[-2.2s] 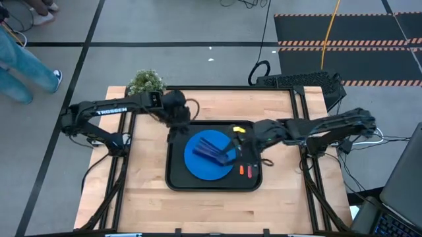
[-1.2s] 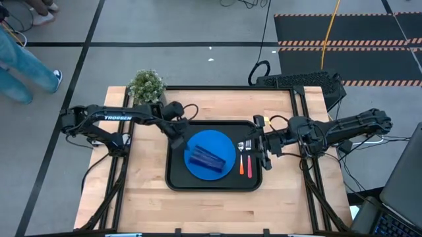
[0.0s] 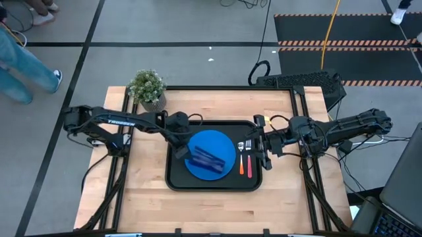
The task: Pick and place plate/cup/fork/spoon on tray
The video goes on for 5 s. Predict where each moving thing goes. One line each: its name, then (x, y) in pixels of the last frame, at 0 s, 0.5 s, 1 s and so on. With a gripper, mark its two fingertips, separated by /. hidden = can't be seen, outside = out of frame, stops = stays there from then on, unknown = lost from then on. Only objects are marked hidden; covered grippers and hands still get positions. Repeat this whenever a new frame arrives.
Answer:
translucent purple cup: (207, 159) (210, 159) (210, 159) (214, 157) (214, 157) (214, 156) (209, 150) (186, 132) (184, 155) stops
blue plate: (210, 155) (210, 155) (210, 155) (212, 156) (212, 156) (212, 156) (212, 156) (213, 156) (218, 157) stops
robot's left gripper: (190, 154)/(191, 159) (194, 154)/(195, 159) (194, 157)/(195, 162) (199, 154)/(200, 160) (198, 157)/(198, 158) (198, 159)/(198, 159) (199, 153)/(199, 153) (179, 130)/(179, 130) (175, 132)/(175, 132) (175, 120)/(176, 128) (182, 130)/(182, 139)

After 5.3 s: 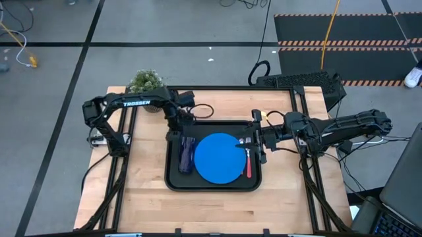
translucent purple cup: (187, 155) (188, 160) (189, 165) (189, 168) (190, 169) (190, 164) (185, 142) (177, 130) (173, 128) hidden hidden
robot's left gripper: (182, 135)/(180, 142) (182, 141)/(181, 145) (183, 147)/(181, 150) (183, 150)/(181, 154) (184, 157)/(182, 160) (184, 158)/(184, 159) (176, 143)/(176, 143) (170, 134)/(170, 134) (172, 135)/(172, 135) (172, 133)/(172, 134) (173, 129)/(173, 135)
robot's right gripper: (235, 143)/(234, 133) (234, 136)/(233, 126) stops

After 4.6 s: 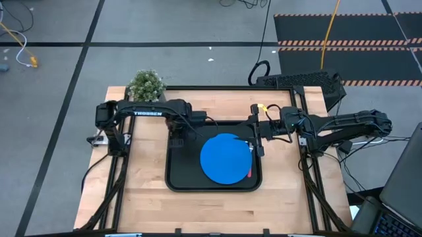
blue plate: (226, 159) (226, 159) (226, 159) (226, 159) (226, 159) (226, 159) (226, 159) (225, 159) (218, 162) (214, 163) (214, 163)
robot's left gripper: (173, 132)/(173, 134) (172, 129)/(172, 136) (173, 128)/(173, 135) (180, 122)/(181, 130) (205, 131)/(204, 139) (213, 142)/(212, 150) (211, 150)/(210, 158) (207, 153)/(207, 160) (199, 151)/(199, 158) (197, 145)/(197, 152) (202, 154)/(202, 161)

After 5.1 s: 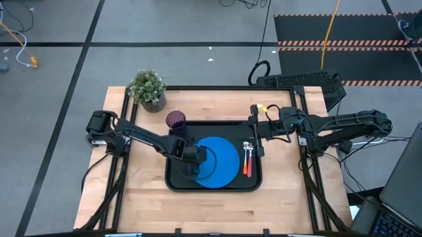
robot's left gripper: (200, 156)/(200, 163) (197, 152)/(197, 159) (193, 151)/(193, 158) (192, 150)/(193, 157) (193, 148)/(194, 156) (198, 149)/(198, 157) (219, 151)/(218, 159) (225, 141)/(225, 150) (189, 131)/(187, 141) (181, 130)/(179, 140) (173, 131)/(170, 141)
robot's right gripper: (234, 138)/(233, 128) (234, 138)/(233, 128) (234, 138)/(233, 128) (234, 138)/(233, 128) (233, 133)/(233, 123) (235, 153)/(232, 143) (236, 127)/(239, 121) (241, 143)/(245, 142) (220, 143)/(222, 141) (217, 144)/(220, 141) (236, 149)/(242, 146)

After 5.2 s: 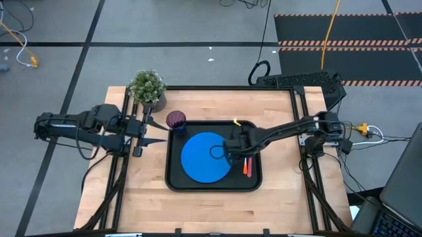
translucent purple cup: (177, 124) (177, 124) (177, 124) (176, 124) (174, 124) (172, 124) (170, 124) stops
blue plate: (207, 157) (207, 157) (207, 157) (207, 157) (204, 157) (202, 157) (199, 158) stops
black tray: (214, 156) (214, 156) (214, 156) (213, 156) (211, 156) (208, 157) (205, 157) stops
orange-handled spoon: (245, 158) (245, 158) (245, 158) (245, 158) (243, 158) (240, 159) (237, 159) (234, 159) stops
pink-handled fork: (250, 159) (250, 159) (250, 159) (249, 159) (247, 159) (245, 160) (242, 161) stops
robot's right gripper: (239, 155)/(246, 151) (241, 158)/(249, 155) (239, 158)/(246, 155) (240, 157)/(247, 154) (239, 158)/(247, 155) (236, 159)/(243, 156) (232, 160)/(239, 157) (228, 160)/(235, 157) (226, 160)/(233, 157) (227, 159)/(234, 156) (228, 155)/(234, 152)

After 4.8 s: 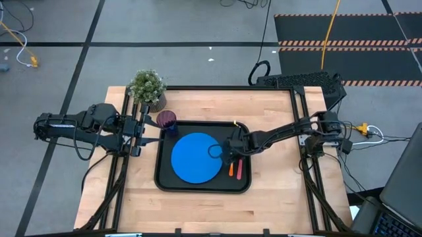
robot's right gripper: (228, 156)/(234, 153) (229, 155)/(235, 152) (226, 156)/(233, 152) (227, 156)/(233, 153) (224, 156)/(231, 153) (225, 147)/(232, 143) (229, 146)/(236, 143) (235, 153)/(242, 150) (239, 144)/(246, 140) stops

